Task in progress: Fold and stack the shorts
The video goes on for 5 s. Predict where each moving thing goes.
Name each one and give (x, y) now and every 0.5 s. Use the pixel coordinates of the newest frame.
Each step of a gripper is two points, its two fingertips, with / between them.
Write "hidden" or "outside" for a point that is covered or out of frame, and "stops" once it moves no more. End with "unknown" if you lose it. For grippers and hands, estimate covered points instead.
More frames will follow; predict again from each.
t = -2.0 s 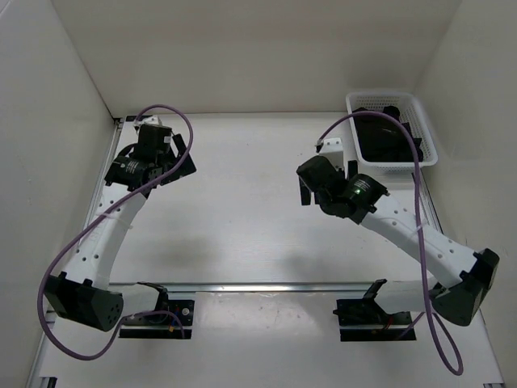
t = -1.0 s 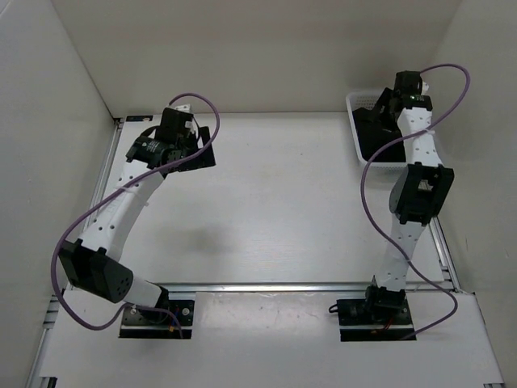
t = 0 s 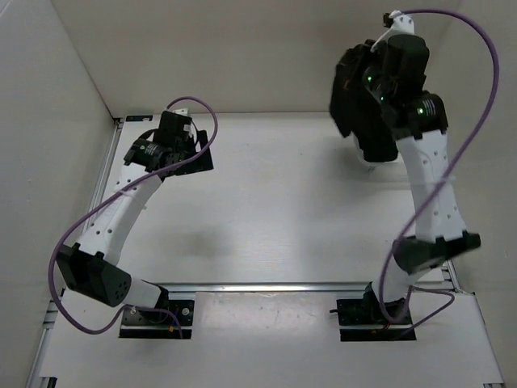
black shorts: (368, 105) (264, 198) (241, 218) (243, 218) (245, 213) (235, 196) (238, 198) (239, 160) (258, 148) (254, 181) (254, 188)
robot's left gripper: (181, 170)/(209, 165) (168, 171)/(196, 164) (188, 214)/(213, 206) (166, 235)/(186, 219) (179, 206)/(179, 206) (175, 151)/(175, 151) (177, 165)/(177, 165) (181, 128)/(181, 128) (180, 143)/(183, 141) (181, 191)/(181, 191) (174, 218)/(192, 202)
robot's right gripper: (346, 69)/(346, 69) (268, 205)/(290, 200) (289, 208)/(313, 209) (255, 191)/(276, 190) (253, 162)/(253, 162) (259, 116)/(283, 114) (254, 192)/(262, 191) (264, 126)/(264, 126) (308, 148)/(308, 148) (312, 216)/(316, 216) (287, 231)/(301, 248)

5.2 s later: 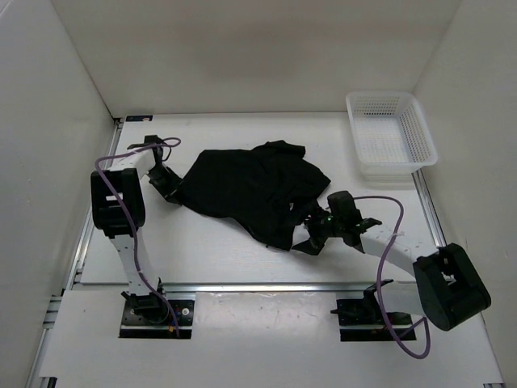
black shorts: (254, 188) (254, 188) (256, 169) (262, 135) (266, 151) (260, 188) (257, 195) stops
robot's left gripper: (182, 204)/(188, 198) (187, 200)/(187, 200) (182, 182)/(182, 182) (168, 89)/(168, 89) (146, 93)/(146, 93) (155, 101)/(155, 101) (173, 138)/(189, 124) (193, 157)/(193, 157) (234, 232)/(243, 231) (237, 237)/(237, 237) (232, 224)/(232, 224)
robot's right gripper: (281, 225)/(292, 246) (277, 236)/(281, 245) (296, 206)/(296, 206) (333, 93)/(333, 93) (379, 123)/(379, 123) (361, 127)/(361, 127) (301, 120)/(320, 123) (327, 167)/(335, 169) (331, 207)/(339, 210) stops

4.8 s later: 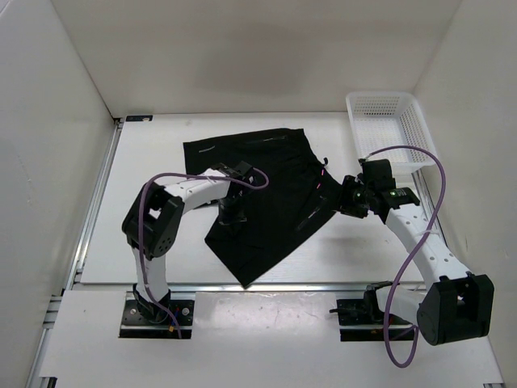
black shorts: (261, 196) (261, 196) (261, 196) (259, 196) (258, 196) (251, 195) (250, 195) (249, 194) (248, 192) (258, 203) (261, 201)
robot's left gripper: (234, 233)/(234, 233) (225, 219)/(232, 218) (228, 233)/(235, 232) (229, 231)/(230, 231) (228, 227)/(228, 227) (187, 203)/(193, 201) (187, 201)/(202, 194) (209, 247)/(226, 240) (206, 255)/(223, 248) (200, 278)/(216, 272) (214, 278)/(216, 277)
robot's right gripper: (332, 207)/(341, 210) (332, 207)/(341, 210) (332, 207)/(342, 210) (332, 206)/(342, 210) (332, 206)/(342, 210) (333, 207)/(342, 210) (325, 204)/(343, 211) (319, 196)/(335, 203) (329, 198)/(329, 198) (334, 223)/(334, 223) (335, 224)/(335, 224)

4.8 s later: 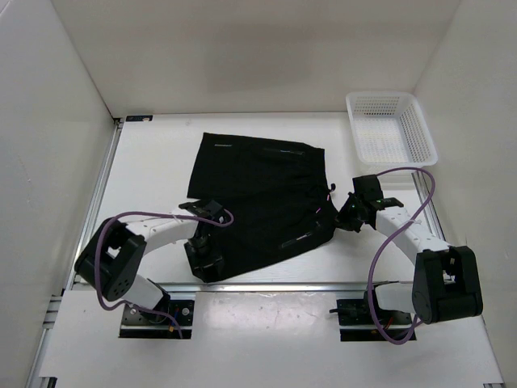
black shorts: (259, 204) (263, 197) (261, 180) (260, 166) (260, 163) (260, 165) (255, 170) (249, 185) (244, 201) (244, 201) (250, 203)
robot's left gripper: (205, 280)/(219, 275) (213, 263)/(213, 263) (197, 186)/(197, 186) (202, 128)/(202, 128) (193, 131)/(208, 119) (187, 179)/(207, 166) (202, 183)/(202, 183) (175, 212)/(181, 208) (159, 209)/(180, 194) (157, 207)/(178, 192) (156, 205)/(177, 190)
robot's right gripper: (335, 224)/(335, 224) (336, 224)/(336, 224) (340, 211)/(340, 211) (333, 167)/(333, 167) (316, 135)/(338, 147) (318, 176)/(339, 190) (317, 176)/(322, 180) (306, 202)/(313, 206) (314, 201)/(337, 212) (309, 207)/(323, 212) (314, 207)/(314, 207)

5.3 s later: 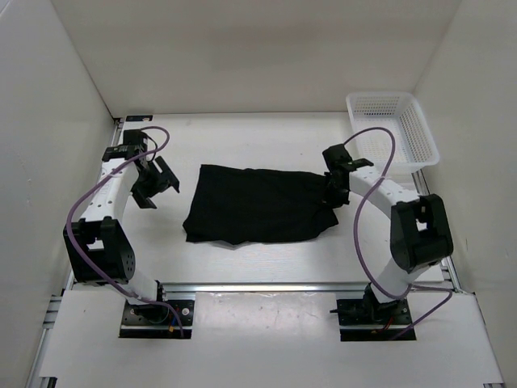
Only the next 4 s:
black shorts: (258, 205) (277, 202) (262, 201) (253, 202) (240, 203) stops
robot's left gripper: (157, 206)/(177, 191) (175, 209)/(194, 197) (203, 213)/(203, 213) (207, 212)/(207, 212) (207, 212)/(207, 212) (172, 203)/(184, 197) (221, 187)/(225, 186) (212, 207)/(214, 207) (187, 163)/(213, 155)
robot's right gripper: (329, 207)/(329, 207) (342, 187)/(342, 187) (314, 176)/(314, 176) (295, 171)/(295, 171) (233, 174)/(244, 172) (264, 175)/(283, 175) (273, 193)/(289, 193) (277, 197)/(296, 197) (312, 178)/(342, 182)

